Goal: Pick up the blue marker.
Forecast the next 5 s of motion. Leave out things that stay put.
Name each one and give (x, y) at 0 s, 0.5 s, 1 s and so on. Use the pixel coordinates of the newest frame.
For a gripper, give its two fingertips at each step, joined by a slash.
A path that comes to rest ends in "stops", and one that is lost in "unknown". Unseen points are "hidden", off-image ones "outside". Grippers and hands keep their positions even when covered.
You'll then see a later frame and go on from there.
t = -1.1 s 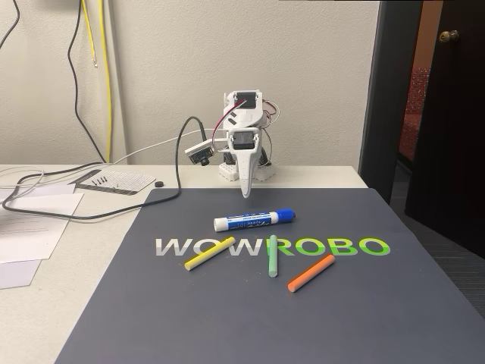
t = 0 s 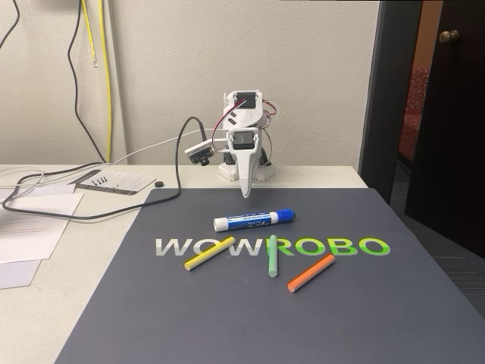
gripper: (246, 198)/(246, 198) (246, 198)/(246, 198) (246, 198)/(246, 198) (246, 198)/(246, 198) (245, 170)/(245, 169) (241, 153)/(241, 153) (241, 173)/(241, 173) (246, 198)/(251, 202) (251, 214)/(259, 222) (245, 220)/(253, 229) (242, 221)/(245, 224)

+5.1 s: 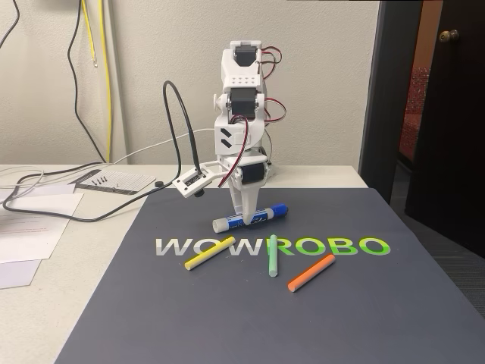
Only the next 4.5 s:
blue marker: (250, 218) (250, 197) (260, 158) (271, 119) (277, 92) (270, 114) (263, 135) (255, 149) (254, 158) (259, 151)
gripper: (242, 221)/(245, 224) (242, 198)/(244, 200) (258, 156)/(259, 157) (274, 128)/(272, 127) (268, 91)/(266, 87) (269, 127)/(267, 123) (254, 147)/(253, 143) (245, 156)/(244, 152) (245, 166)/(243, 161) (250, 158)/(248, 153)

